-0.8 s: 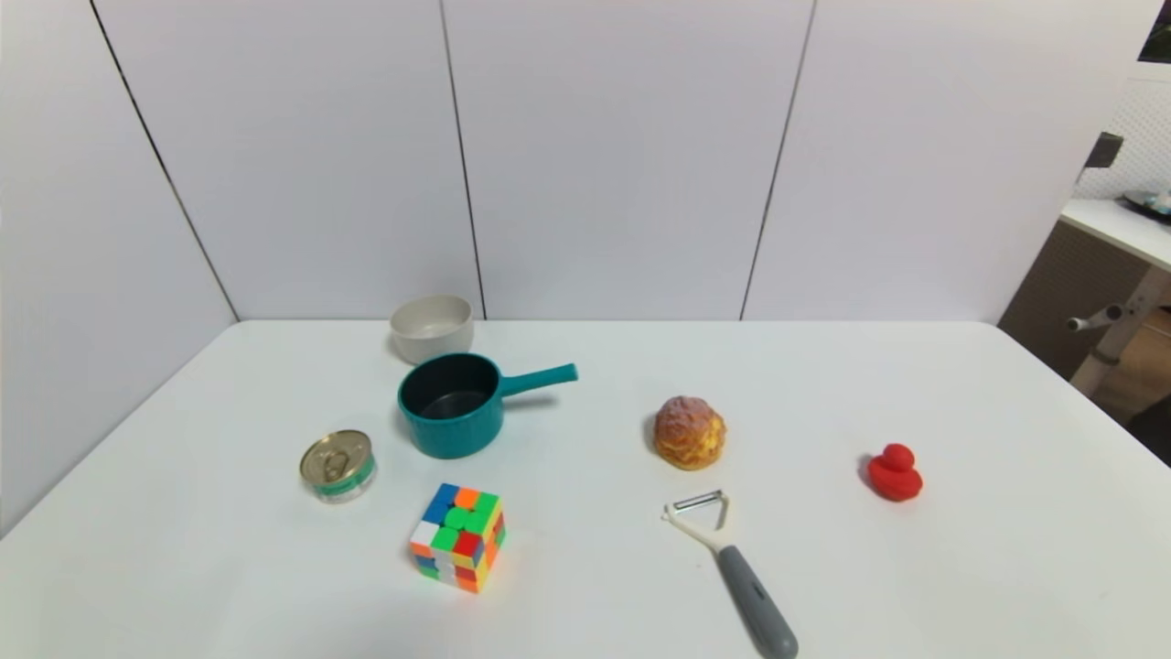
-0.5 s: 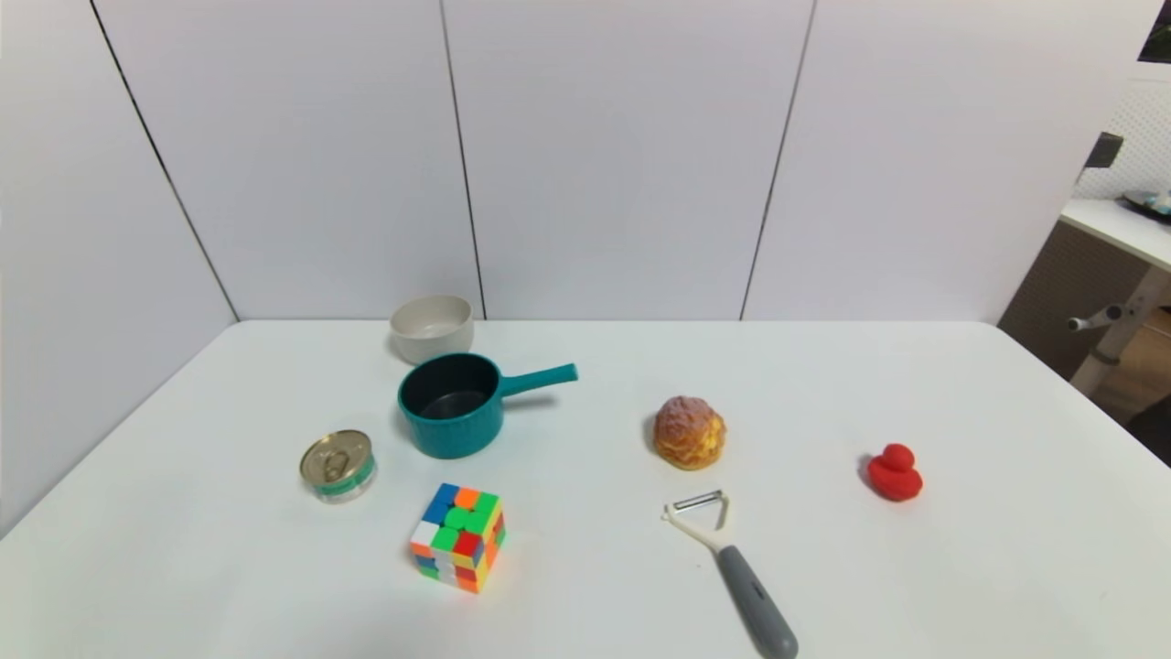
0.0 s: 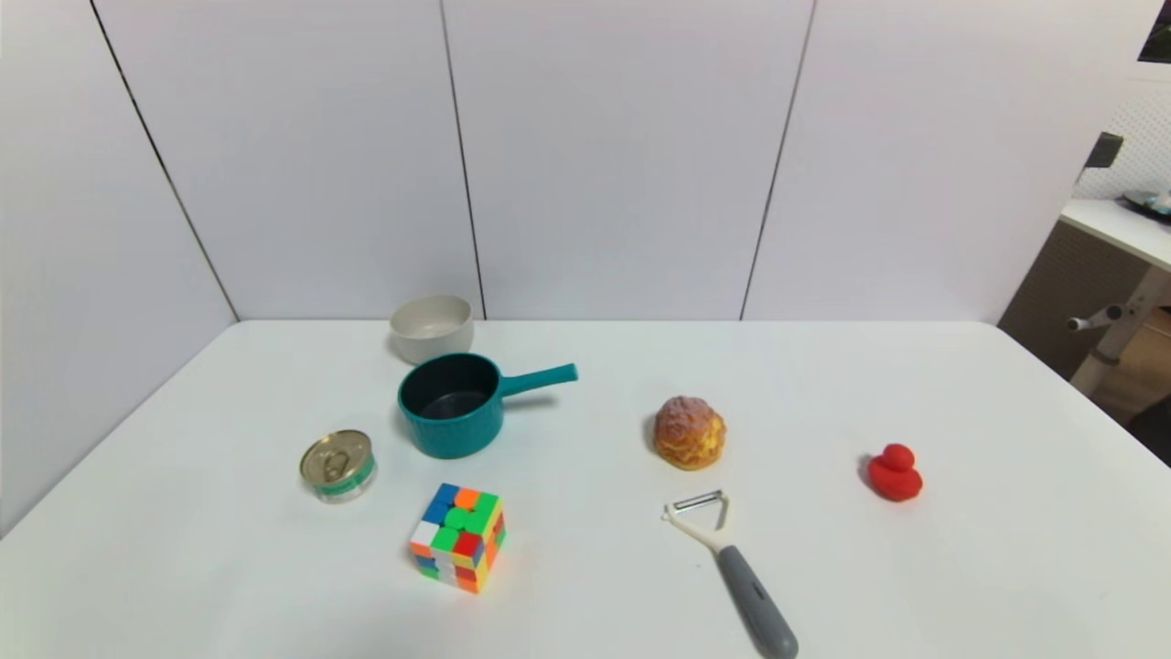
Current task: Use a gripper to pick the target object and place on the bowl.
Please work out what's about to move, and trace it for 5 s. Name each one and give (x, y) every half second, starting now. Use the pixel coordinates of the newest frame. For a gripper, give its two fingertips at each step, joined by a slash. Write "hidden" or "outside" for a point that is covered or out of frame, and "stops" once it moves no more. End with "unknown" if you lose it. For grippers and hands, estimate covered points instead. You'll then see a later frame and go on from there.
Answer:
teal saucepan: (463, 401) (463, 401) (463, 401) (463, 401) (463, 401) (463, 401) (463, 401) (461, 391) (457, 371) (452, 350) (434, 279)
robot's left gripper: outside outside outside/(45, 465) (69, 144)/(193, 163) (319, 202)/(383, 246) (425, 336)/(433, 401) (447, 378)/(446, 442) (456, 398)/(454, 459) (458, 422)/(456, 446) (459, 411)/(459, 416) (433, 301)/(433, 305)

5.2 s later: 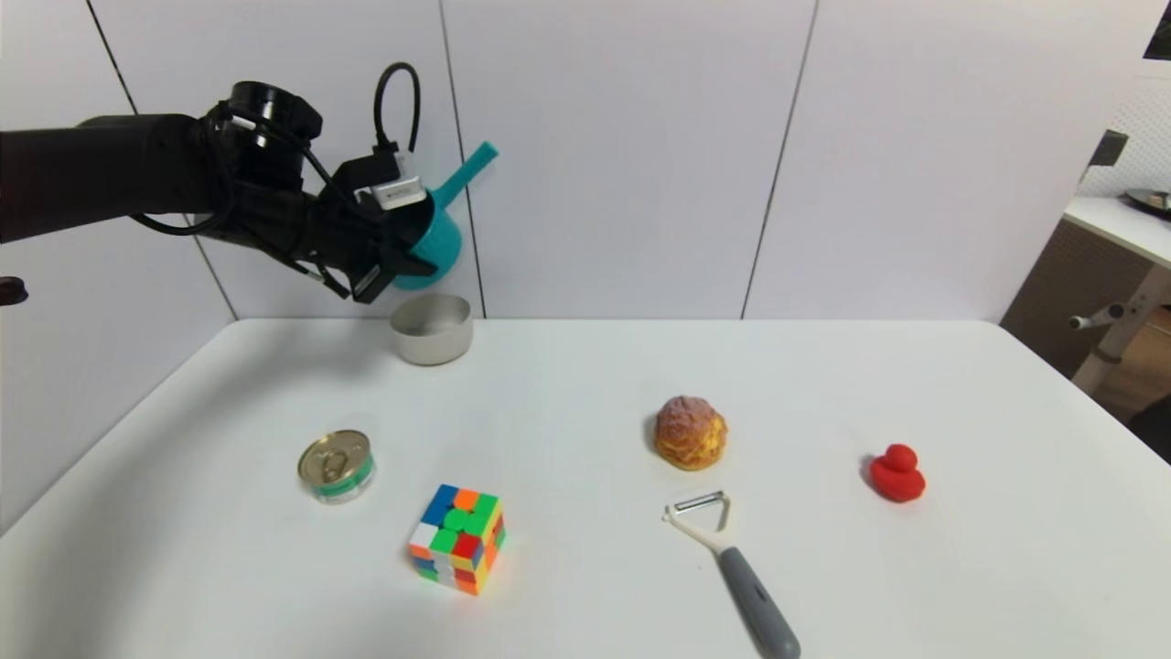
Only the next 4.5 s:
teal saucepan: (423, 232) (438, 257) (443, 293) stops
robot's left gripper: (434, 263)/(435, 267) (447, 278)/(449, 282) (441, 284)/(451, 308) (409, 219)/(433, 265) (206, 61)/(305, 93) (59, 322)/(191, 339) outside/(131, 657) outside outside outside

